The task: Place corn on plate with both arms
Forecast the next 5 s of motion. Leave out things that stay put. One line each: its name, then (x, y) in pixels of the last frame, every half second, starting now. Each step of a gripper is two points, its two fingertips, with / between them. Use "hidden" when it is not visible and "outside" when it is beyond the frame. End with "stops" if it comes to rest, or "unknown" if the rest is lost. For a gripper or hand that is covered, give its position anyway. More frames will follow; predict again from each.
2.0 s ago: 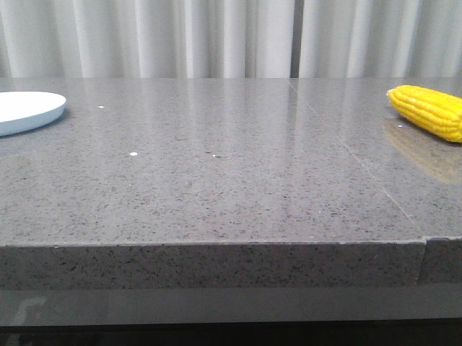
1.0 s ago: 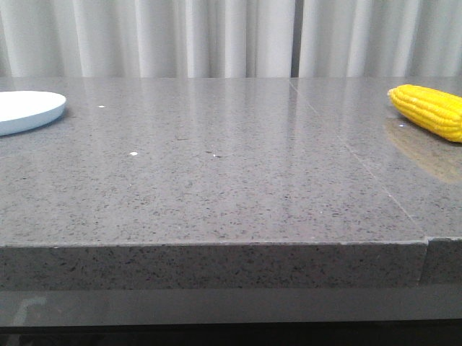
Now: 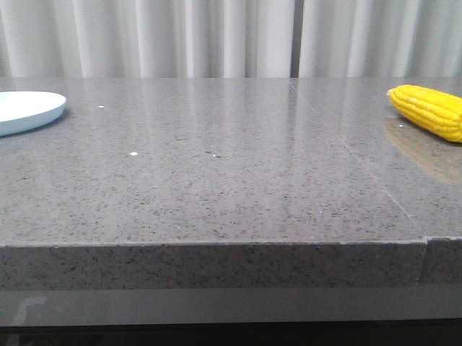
light blue plate: (0, 113) (0, 113) (0, 113) (0, 113) (0, 113) (0, 113) (2, 113) (39, 83) (153, 95) (215, 133) (217, 135)
robot's left gripper: outside outside outside outside outside outside outside outside (110, 61)/(111, 61) (159, 102)/(163, 101) (133, 60)/(161, 54)

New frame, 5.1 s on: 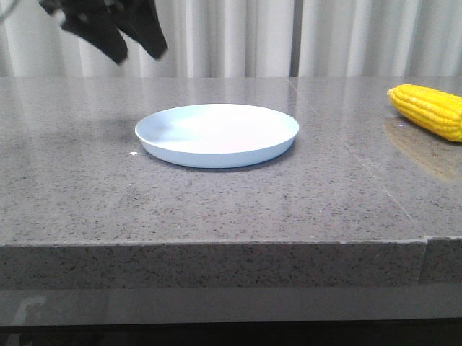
yellow corn cob: (435, 113) (435, 113) (435, 113) (435, 113) (435, 113) (435, 113) (435, 113) (435, 113) (416, 84) (347, 37) (252, 66)
robot's left gripper: (125, 47)/(153, 42) outside outside outside stops
robot's right gripper: outside outside outside outside outside outside outside (413, 102)/(460, 102) (417, 112)/(449, 112) (323, 31)/(354, 33) (203, 67)/(235, 74)

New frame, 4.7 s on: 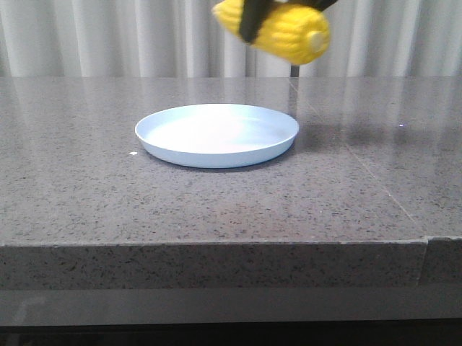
yellow corn cob: (274, 29) (231, 101) (221, 116) (214, 118) stops
robot's right gripper: (248, 31)/(279, 38) (199, 103)/(230, 108) (200, 102)/(240, 107) outside outside outside outside outside stops

